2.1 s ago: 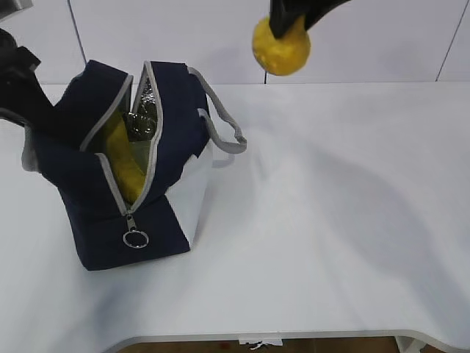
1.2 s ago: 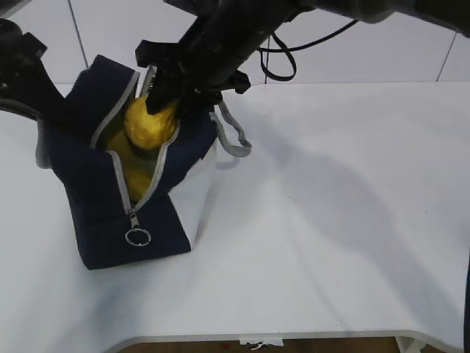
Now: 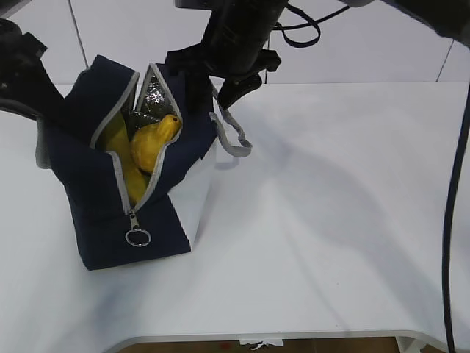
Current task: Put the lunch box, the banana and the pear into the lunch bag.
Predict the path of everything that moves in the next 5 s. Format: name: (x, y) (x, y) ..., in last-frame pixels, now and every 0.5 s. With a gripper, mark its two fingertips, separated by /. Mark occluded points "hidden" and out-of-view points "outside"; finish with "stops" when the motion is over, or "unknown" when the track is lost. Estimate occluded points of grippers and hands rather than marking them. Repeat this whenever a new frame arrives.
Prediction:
yellow pear: (154, 145) (185, 140) (232, 132) hidden hidden (275, 134) stops
navy lunch bag with grey zipper: (133, 162) (167, 143) (218, 130) (242, 137) (249, 143) (255, 144) stops
robot's left gripper: (73, 125)/(74, 125) (121, 91)/(121, 91) (181, 71)/(182, 71) (217, 91)/(218, 90) (212, 99)/(229, 82) (169, 98)/(185, 81) (87, 137)/(111, 134) (34, 115)/(61, 118) (30, 112)/(57, 115) (38, 113)/(65, 115) (39, 113)/(64, 115)
robot's right gripper: (195, 106)/(223, 103) (214, 98)/(214, 98) (267, 62)/(267, 62) (274, 65)/(275, 65) (262, 63)/(295, 55) outside (309, 6)/(354, 4) (345, 102)/(386, 92) (324, 140)/(360, 126) (325, 173)/(360, 157) (303, 228)/(333, 207)

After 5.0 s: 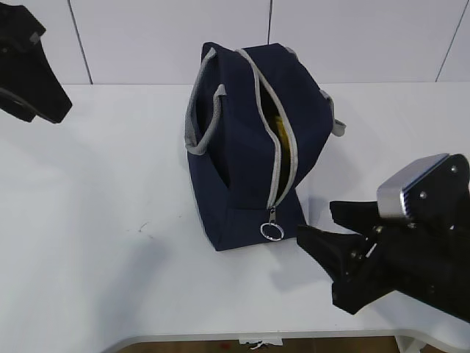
robot's left gripper: (39, 113)/(64, 115) (39, 113)/(63, 115) (39, 113)/(63, 115) (39, 113)/(63, 115) (40, 113)/(64, 115) (48, 114)/(73, 114) (54, 114)/(77, 113) (60, 114)/(82, 112) (66, 113)/(87, 111) (68, 113)/(89, 110) (72, 113)/(93, 109)
robot's right gripper: (300, 232)/(330, 211) (275, 254)/(302, 234) (260, 251)/(286, 233) (259, 248)/(280, 233) (263, 242)/(275, 233) (263, 240)/(274, 232) (265, 244)/(276, 237) (270, 241)/(272, 240) (276, 244)/(276, 244) (292, 236)/(292, 236) (296, 203)/(296, 203)

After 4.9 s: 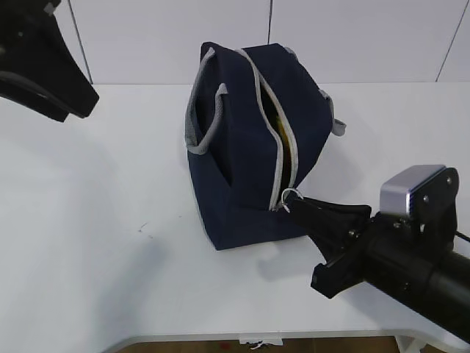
navy lunch bag with grey zipper: (255, 144) (252, 137) (245, 132) (243, 127) (235, 122) (227, 118) (216, 124) (203, 135) (190, 147) (179, 154) (175, 159)
robot's left gripper: (71, 113)/(92, 109) (72, 113)/(93, 109) (66, 113)/(86, 112) (66, 111)/(85, 113) (113, 97)/(135, 98) (155, 88)/(179, 87) (185, 77)/(202, 76) (173, 114)/(173, 114) (133, 139)/(133, 139) (116, 142)/(116, 142) (109, 145)/(109, 145)
robot's right gripper: (294, 208)/(294, 208) (297, 178)/(297, 178) (266, 115)/(266, 115) (263, 42)/(263, 42) (232, 2)/(232, 2) outside outside (228, 6)/(228, 6) (236, 8)/(236, 8) (237, 20)/(237, 20) (246, 41)/(246, 41)

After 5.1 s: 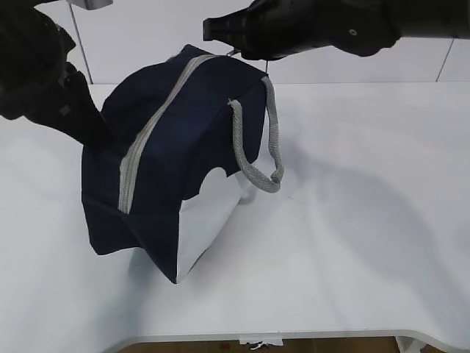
navy lunch bag with grey zipper: (174, 160) (177, 163) (177, 169) (177, 170) (177, 171) (168, 155) (164, 138) (160, 129) (155, 132) (163, 146) (172, 159)
robot's left gripper: (108, 145)/(109, 145) (107, 142)/(117, 147) (107, 78)/(135, 80) (156, 70)/(182, 68) (175, 90)/(176, 90) (164, 69)/(164, 69) (149, 42)/(149, 42) (154, 28)/(154, 28) (150, 23)/(150, 23) (162, 50)/(162, 50) (176, 72)/(176, 72)
robot's right gripper: (246, 43)/(246, 43) (241, 43)/(241, 43) (240, 45)/(240, 45) (239, 45)/(239, 45) (239, 45)/(239, 45) (240, 41)/(240, 41) (259, 33)/(259, 33) (269, 47)/(269, 47) (264, 72)/(264, 72) (267, 81)/(267, 81) (266, 82)/(266, 82)

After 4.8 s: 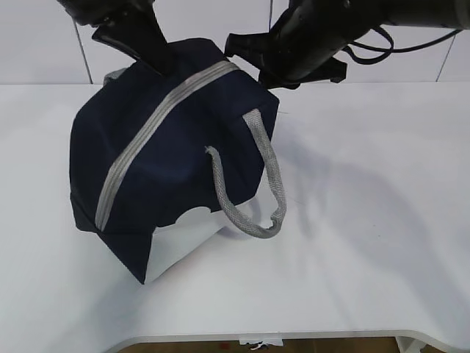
navy lunch bag with grey zipper: (171, 157) (174, 162) (168, 164) (162, 166) (157, 166) (152, 166) stops
robot's left gripper: (174, 67)/(174, 67) (178, 76)/(178, 76) (166, 79)/(166, 79) (160, 83)/(160, 83) (132, 83)/(149, 86) (81, 35)/(107, 39) outside outside stops
robot's right gripper: (266, 82)/(266, 82) (259, 81)/(273, 84) (263, 76)/(288, 75) (305, 71)/(333, 64) (286, 60)/(315, 55) (310, 9)/(342, 5) (413, 44)/(447, 35) outside outside stops

